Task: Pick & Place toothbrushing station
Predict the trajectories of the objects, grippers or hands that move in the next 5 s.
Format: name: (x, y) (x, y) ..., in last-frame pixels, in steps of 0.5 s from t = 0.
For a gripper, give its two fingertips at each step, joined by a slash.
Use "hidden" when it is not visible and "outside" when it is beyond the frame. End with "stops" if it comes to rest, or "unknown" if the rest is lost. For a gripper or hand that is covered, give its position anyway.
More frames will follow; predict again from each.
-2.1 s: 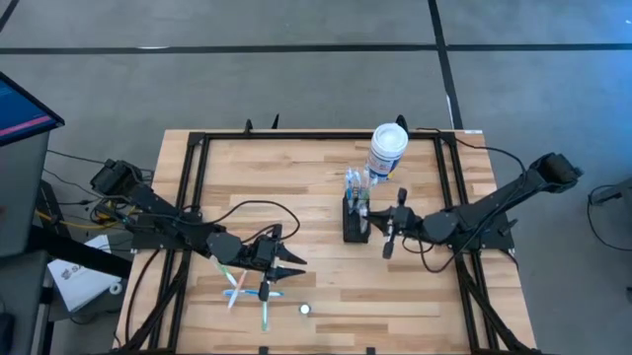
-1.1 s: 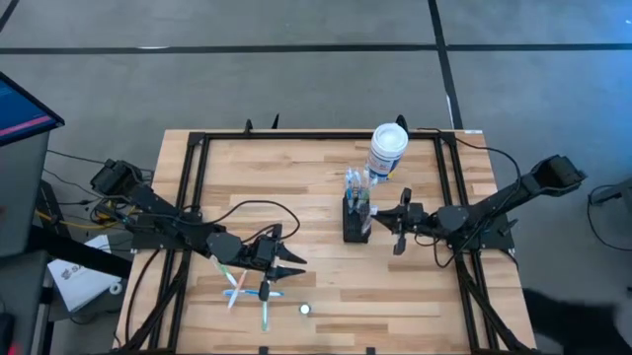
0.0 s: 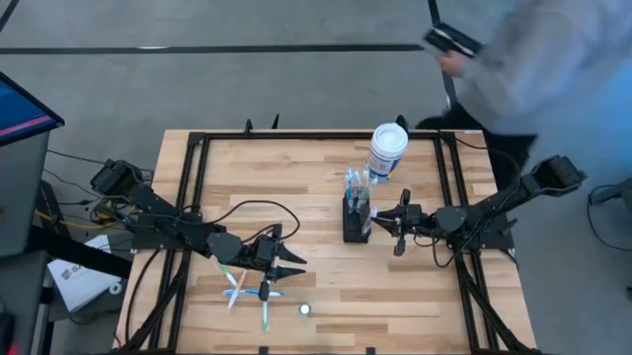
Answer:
robot's left gripper: (307, 264)/(306, 271) (307, 264)/(306, 271) (306, 266)/(305, 274) (283, 276)/(282, 282) (259, 289)/(259, 292) (247, 278)/(249, 282) (247, 268)/(251, 273) (246, 265)/(251, 270) (245, 264)/(250, 269) (244, 264)/(249, 268) (250, 262)/(250, 262)
robot's right gripper: (371, 218)/(371, 215) (370, 222)/(371, 213) (371, 220)/(372, 209) (370, 229)/(371, 218) (367, 236)/(368, 225) stops

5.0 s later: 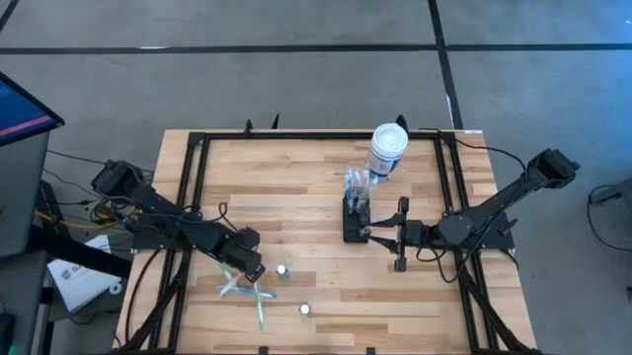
pink wrapped toothbrush: (239, 276) (251, 259) (264, 241) (279, 226) (308, 220) (325, 217) (342, 215) (349, 212) (353, 214) (354, 218) (354, 220)
robot's left gripper: (250, 262)/(250, 262) (257, 248)/(257, 248) (266, 228)/(266, 228) (284, 216)/(284, 216) (314, 215)/(314, 215) (330, 213)/(330, 213) (344, 210)/(344, 210) (349, 208)/(349, 208) (354, 210)/(354, 210) (355, 215)/(355, 215) (355, 217)/(355, 217)

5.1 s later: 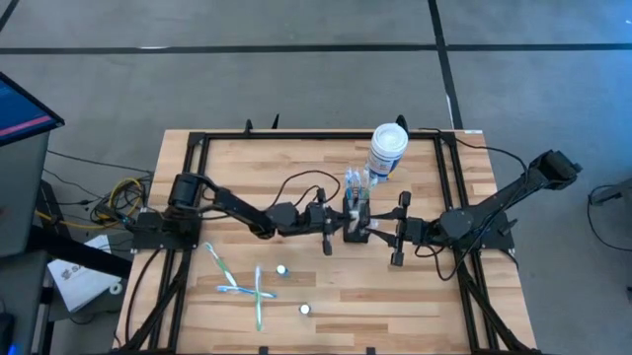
robot's left gripper: (355, 217)/(355, 217) (355, 218)/(355, 218) (355, 221)/(355, 221) (355, 220)/(355, 222) (352, 215)/(353, 221) (324, 230)/(325, 236) (294, 249)/(294, 254) (281, 271)/(280, 275) (270, 289)/(270, 292) (267, 299)/(267, 299) (257, 289)/(257, 289)

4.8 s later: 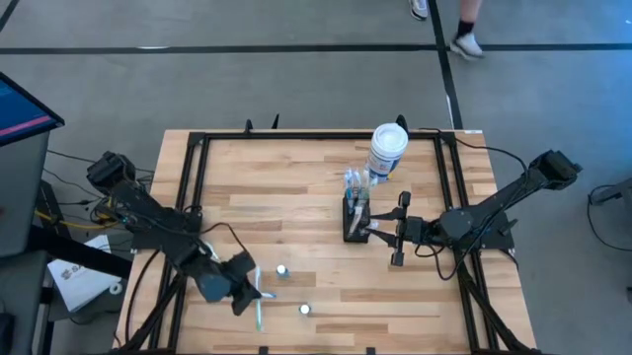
green wrapped toothbrush: (258, 299) (258, 299) (258, 299) (258, 299) (258, 299) (258, 299) (257, 298) (255, 295) (255, 291) (258, 284) (260, 271)
robot's left gripper: (261, 296)/(261, 296) (254, 287)/(254, 287) (250, 282)/(253, 285) (252, 278)/(258, 285) (253, 279)/(260, 287) (254, 279)/(260, 286) (255, 281)/(261, 289) (259, 283)/(261, 285) (261, 283)/(261, 283) (263, 275)/(263, 276) (264, 262)/(265, 262)

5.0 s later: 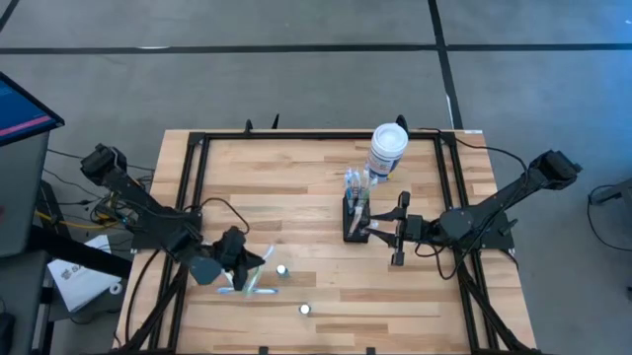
green wrapped toothbrush: (260, 270) (275, 253) (301, 245) (332, 242) (354, 235) (362, 228) (364, 225) (364, 223) (364, 222) (367, 222) (372, 224)
robot's left gripper: (264, 261)/(264, 261) (276, 247)/(276, 248) (301, 238)/(301, 238) (333, 237)/(333, 238) (357, 232)/(357, 233) (365, 222)/(365, 222) (365, 218)/(365, 219) (367, 219)/(367, 220) (366, 219)/(366, 222) (365, 224)/(366, 227) (347, 230)/(348, 234)

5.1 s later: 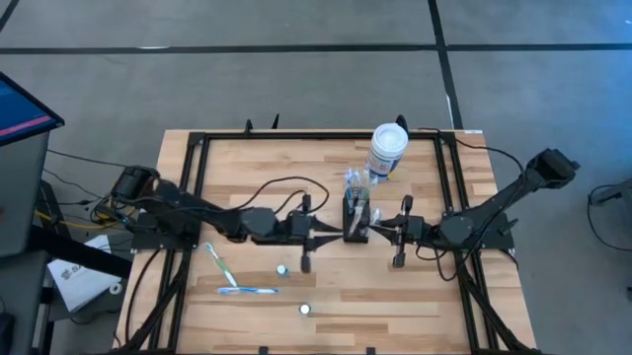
robot's left gripper: (344, 232)/(344, 236) (327, 248)/(327, 252) (323, 260)/(323, 264) (319, 272)/(319, 276) stops

